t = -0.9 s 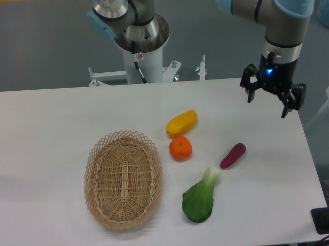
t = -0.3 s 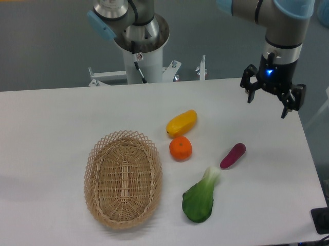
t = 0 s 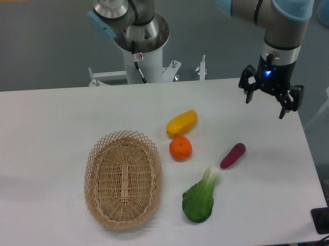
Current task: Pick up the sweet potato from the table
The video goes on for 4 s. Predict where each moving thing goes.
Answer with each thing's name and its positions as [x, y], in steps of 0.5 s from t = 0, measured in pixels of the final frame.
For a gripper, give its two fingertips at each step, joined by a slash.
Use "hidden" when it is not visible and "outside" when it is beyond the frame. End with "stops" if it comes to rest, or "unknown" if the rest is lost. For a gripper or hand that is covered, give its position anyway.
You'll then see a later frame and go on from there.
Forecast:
purple sweet potato: [233, 156] [233, 156] [233, 156] [233, 156] [233, 157] [234, 158] [240, 155] [229, 154] [223, 153]
gripper: [281, 115]/[250, 101] [270, 127]/[242, 112] [268, 152]/[243, 136] [255, 157]/[232, 142] [247, 159]/[226, 143] [242, 157]/[234, 151] [249, 154]/[241, 149] [248, 150]/[239, 145] [226, 152]/[215, 147]

